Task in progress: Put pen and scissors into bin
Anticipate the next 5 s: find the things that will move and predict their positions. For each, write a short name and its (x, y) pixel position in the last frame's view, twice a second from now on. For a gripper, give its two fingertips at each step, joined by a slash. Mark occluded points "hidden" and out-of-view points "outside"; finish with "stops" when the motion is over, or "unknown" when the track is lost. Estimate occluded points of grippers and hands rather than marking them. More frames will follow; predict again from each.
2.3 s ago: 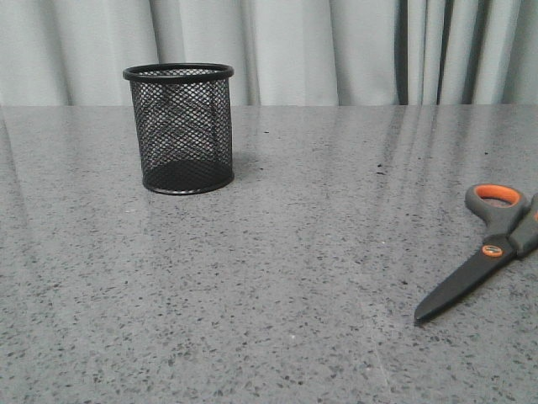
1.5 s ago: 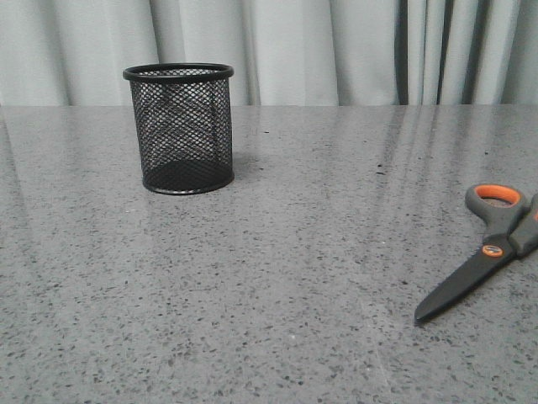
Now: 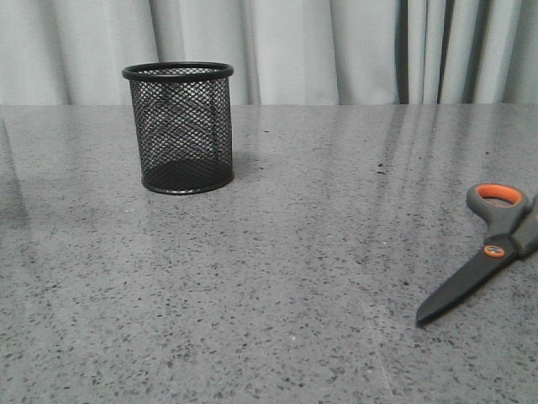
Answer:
pink pen: hidden hidden hidden (8, 72) (121, 17) (179, 21) (188, 76) (189, 109) stops
robot's left gripper: outside outside outside outside outside (214, 33)/(223, 31) (210, 52)/(231, 48) outside outside stops
robot's right gripper: outside outside outside outside outside outside outside outside outside (434, 144)/(512, 183) (482, 199)/outside

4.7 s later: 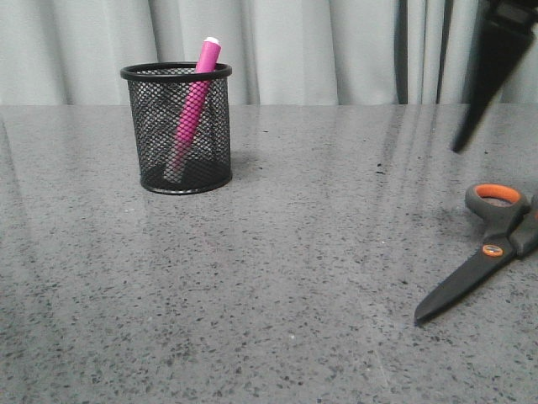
pink pen: (192, 110) (192, 110) (192, 110) (193, 112) (195, 115) (193, 111) (193, 110) (201, 110) stops
grey and orange scissors: (494, 244) (494, 244) (494, 244) (497, 246) (496, 226) hidden (168, 29) (172, 68) (158, 73) stops
robot's right gripper: (466, 163)/outside (457, 239)/outside (461, 261)/outside (480, 295)/outside (501, 294)/(522, 300) outside outside (167, 60)/(177, 61) (128, 40)/(172, 43) outside outside

